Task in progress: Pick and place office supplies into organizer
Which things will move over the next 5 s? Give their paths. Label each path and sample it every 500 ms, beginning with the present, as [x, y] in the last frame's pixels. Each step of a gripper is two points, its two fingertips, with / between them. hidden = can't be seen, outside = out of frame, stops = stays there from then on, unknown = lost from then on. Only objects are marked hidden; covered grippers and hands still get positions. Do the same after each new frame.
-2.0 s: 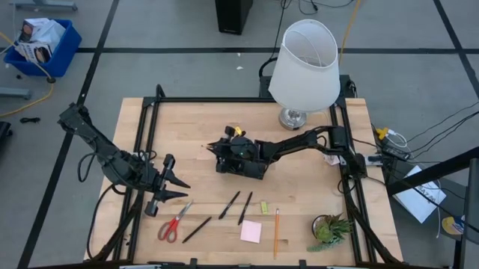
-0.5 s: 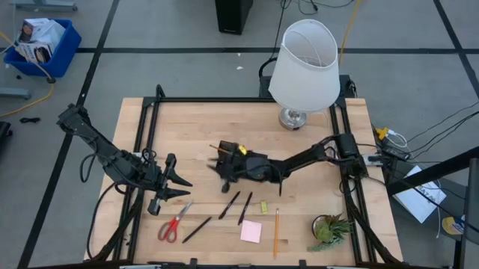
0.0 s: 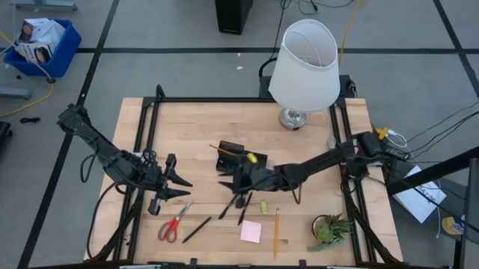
robot's left gripper: [193, 186]/[191, 193] [193, 186]/[191, 193] [195, 185]/[193, 192] [202, 180]/[201, 186] [209, 178]/[209, 184] [210, 188]/[210, 194] [218, 192]/[220, 196] [226, 182]/[229, 186] [232, 193]/[237, 198] [230, 190]/[236, 197] [230, 190]/[235, 195]
robot's right gripper: [219, 180]/[220, 175] [253, 189]/[255, 186] [267, 197]/[269, 193] [292, 186]/[291, 182] [301, 164]/[301, 160] [302, 156]/[302, 152] stops

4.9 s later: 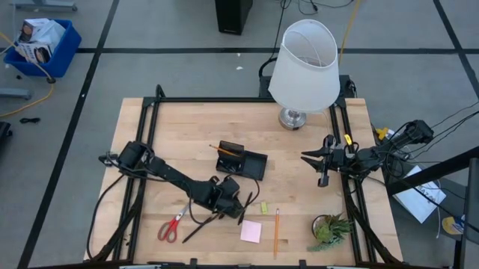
black pen: [229, 205] hidden hidden hidden [228, 171] [239, 150] [241, 145] [238, 149] [235, 152] [232, 156] [231, 158]
robot's left gripper: [230, 190]/[235, 196] [232, 192]/[233, 193] [232, 193]/[233, 194] [235, 188]/[236, 189] [235, 166]/[236, 167] [241, 141]/[242, 142] [245, 134]/[246, 135] [237, 133]/[238, 135] [238, 133]/[240, 136] [243, 159]/[244, 162] [226, 193]/[229, 200]

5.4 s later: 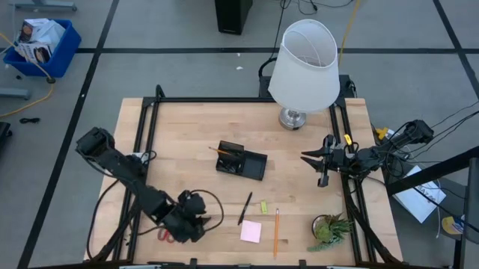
black pen: [197, 229] [197, 229] [197, 229] hidden hidden hidden [210, 166] [222, 150] [230, 141] [230, 145] [229, 151]
robot's left gripper: [206, 211]/[209, 218] [201, 216]/[205, 224] [201, 213]/[205, 222] [202, 213]/[203, 216] [207, 206]/[208, 208] [214, 189]/[215, 191] [220, 154]/[221, 155] [234, 134]/[236, 135] [237, 125]/[238, 126] [232, 130]/[234, 132] [235, 133]/[236, 135]

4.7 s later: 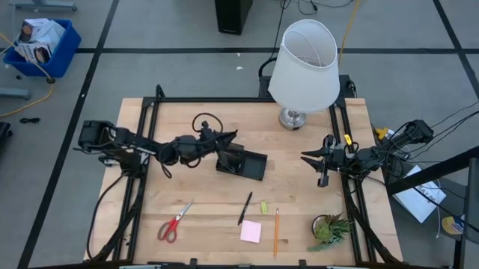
black pen: [230, 146] [229, 153] [229, 156] [229, 158] stops
robot's left gripper: [234, 133]/[235, 135] [234, 131]/[237, 136] [236, 143]/[239, 151] [218, 176]/[220, 185] [200, 203]/[202, 211] [170, 215]/[175, 221] [153, 221]/[160, 227] [165, 234]/[172, 241] stops

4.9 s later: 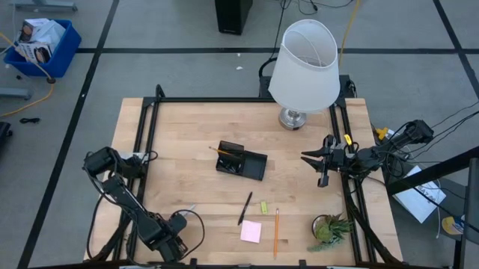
red-handled scissors: [175, 224] [177, 225] [180, 225] [180, 202] [181, 180] [186, 162] [209, 148] [230, 146] [235, 152] stops
robot's left gripper: [166, 232]/[172, 239] [172, 235]/[174, 237] [173, 229]/[174, 230] [170, 213]/[170, 213] [170, 188]/[171, 189] [178, 173]/[178, 173] [203, 160]/[203, 161] [224, 158]/[224, 159] [227, 168]/[228, 169] [227, 173]/[227, 173] [227, 172]/[227, 173]
robot's right gripper: [301, 156]/[302, 153] [301, 156]/[302, 153] [301, 156]/[302, 153] [301, 156]/[302, 153] [301, 156]/[302, 153] [301, 156]/[302, 153] [301, 156]/[302, 153] [301, 156]/[302, 153] [301, 156]/[302, 153] [304, 151]/[304, 149] [288, 169]/[288, 167]

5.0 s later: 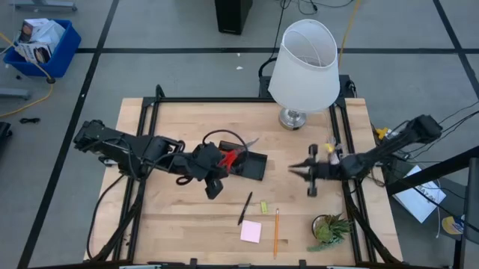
red-handled scissors: [235, 153] [234, 153] [233, 156] [235, 160] [237, 164] [236, 166] [235, 168] [234, 170] [230, 172] [232, 153] [234, 153]
robot's left gripper: [227, 172]/[227, 173] [227, 173]/[228, 173] [227, 177]/[228, 177] [229, 180]/[230, 181] [230, 183]/[231, 184] [231, 184]/[232, 185] [231, 183]/[234, 189] [222, 175]/[223, 187] [211, 190]/[210, 203] [196, 191]/[193, 204] [198, 163]/[200, 174]
robot's right gripper: [288, 169]/[288, 167] [261, 182]/[263, 178] [243, 172]/[243, 172] [236, 176]/[236, 177] [233, 166]/[232, 166] [231, 165]/[231, 165] [234, 165]/[233, 165] [230, 173]/[231, 171] [226, 181]/[226, 179] [233, 150]/[233, 148] [234, 166]/[234, 164]

